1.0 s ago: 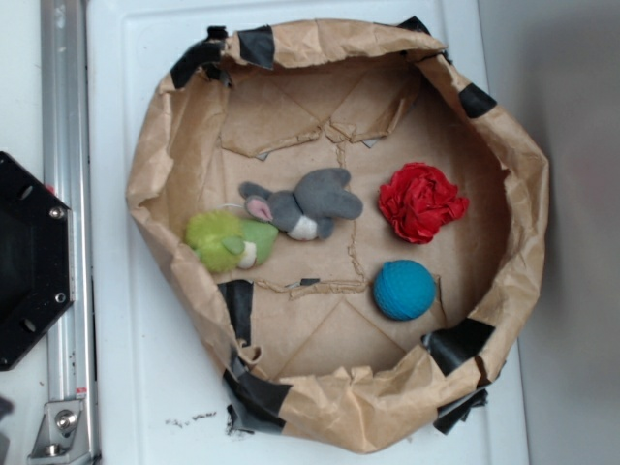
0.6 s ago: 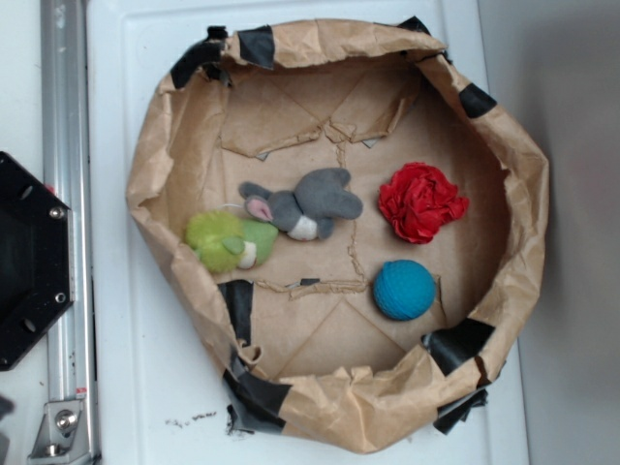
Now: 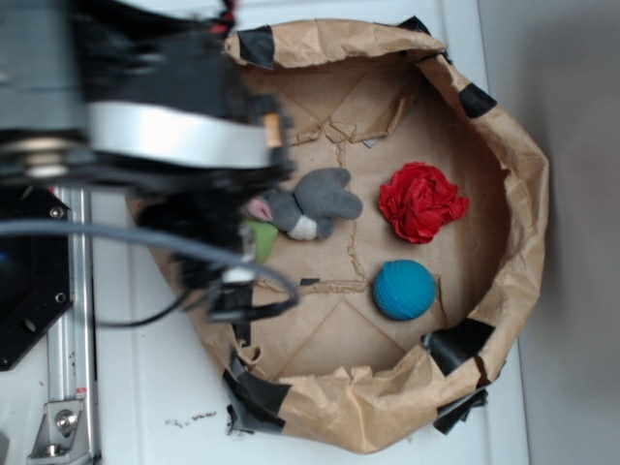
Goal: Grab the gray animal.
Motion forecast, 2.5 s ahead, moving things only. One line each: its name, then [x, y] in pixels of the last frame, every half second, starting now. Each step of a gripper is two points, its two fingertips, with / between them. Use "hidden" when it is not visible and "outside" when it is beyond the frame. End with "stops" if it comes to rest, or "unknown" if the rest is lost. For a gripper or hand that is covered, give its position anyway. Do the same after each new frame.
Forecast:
robot's right gripper: [227, 137]/[234, 259] [303, 160]/[307, 256] [302, 170]/[297, 245] [330, 169]/[322, 237] [334, 174]/[342, 266] [326, 183]/[338, 271]

